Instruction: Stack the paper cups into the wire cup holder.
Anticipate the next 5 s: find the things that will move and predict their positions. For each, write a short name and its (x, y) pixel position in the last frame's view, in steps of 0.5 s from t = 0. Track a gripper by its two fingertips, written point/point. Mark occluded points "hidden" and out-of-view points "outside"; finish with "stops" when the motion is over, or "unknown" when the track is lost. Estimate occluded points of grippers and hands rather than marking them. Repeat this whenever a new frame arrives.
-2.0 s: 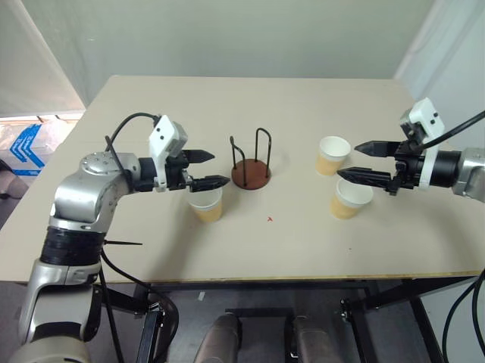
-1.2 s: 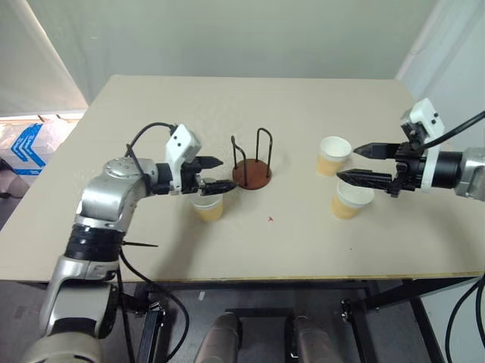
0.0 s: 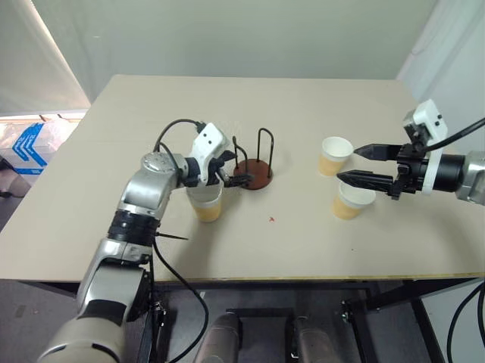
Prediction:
wire cup holder with wooden base: (252, 163) (252, 163) (252, 163) (252, 163) (256, 165) (272, 175) (286, 189) (292, 198) (298, 207) (297, 207) (292, 206)
left gripper: (237, 156)/(254, 178) (236, 158)/(253, 179) (240, 150)/(258, 172) (249, 155)/(260, 173) (257, 161)/(259, 165) (270, 171)/(272, 174) (282, 182)/(283, 187) (283, 190)/(286, 205) (283, 198)/(289, 223) (256, 164)/(261, 196) (228, 144)/(236, 173)
right gripper: (353, 151)/(336, 175) (354, 151)/(337, 175) (355, 154)/(338, 178) (356, 154)/(339, 178) (359, 153)/(343, 177) (372, 142)/(358, 176) (381, 145)/(369, 186) (381, 150)/(370, 192) (380, 155)/(371, 197) (374, 136)/(363, 175) (346, 127)/(336, 159)

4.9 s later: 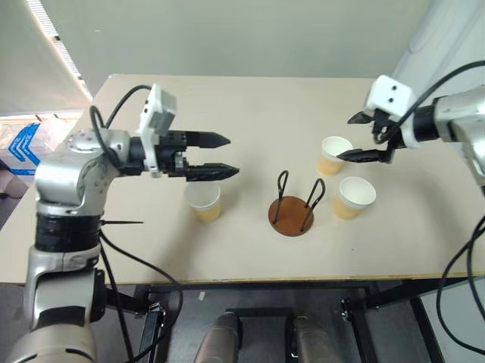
paper cup with tan sleeve: (334, 156) (334, 156) (337, 154) (324, 157) (311, 161) (301, 172) (288, 193) (285, 197) stops
paper cup with tan sleeve: (205, 201) (205, 201) (205, 201) (202, 201) (199, 201) (198, 200) (198, 200) (197, 200) (194, 201) (203, 197) (245, 178)
left gripper: (230, 141)/(239, 170) (217, 154)/(224, 186) (220, 160)/(226, 193) (221, 167)/(225, 200) (222, 173)/(225, 207) (214, 175)/(215, 210) (191, 175)/(192, 211) (188, 192)/(185, 228) (194, 199)/(191, 226) (202, 202)/(204, 209) (242, 181)/(244, 189)
right gripper: (347, 123)/(336, 157) (339, 143)/(335, 169) (336, 154)/(333, 161) (327, 162)/(325, 169) (318, 169)/(316, 177) (315, 158)/(311, 173) (315, 119)/(308, 152) (314, 149)/(312, 188) (315, 152)/(312, 190) (319, 153)/(316, 192) (329, 164)/(325, 202)

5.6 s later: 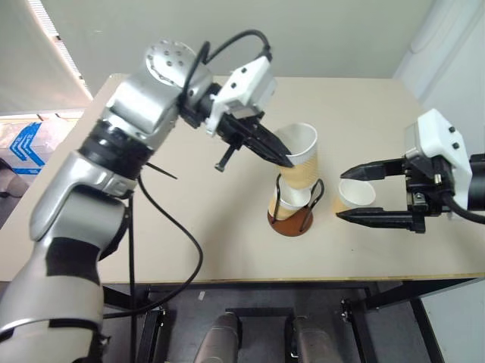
paper cup with tan sleeve: (296, 156) (300, 175) (301, 187) (296, 192) (292, 191) stops
paper cup with tan sleeve: (353, 198) (353, 198) (353, 198) (353, 198) (353, 198) (353, 198) (353, 193) (345, 169) (312, 158) (300, 169) (287, 187)
left gripper: (291, 156)/(293, 166) (297, 177)/(294, 186) (308, 182)/(292, 201) (298, 169)/(275, 203) (245, 153)/(237, 188) (205, 138)/(209, 174) (197, 139)/(202, 172) (192, 135)/(196, 167) (194, 134)/(198, 168) stops
right gripper: (340, 176)/(336, 214) (343, 177)/(337, 216) (346, 176)/(339, 214) (350, 177)/(344, 213) (356, 183)/(353, 215) (359, 190)/(358, 217) (353, 195)/(352, 211) (354, 175)/(346, 186) (322, 165)/(316, 178) (307, 165)/(303, 182) (283, 138)/(286, 178)

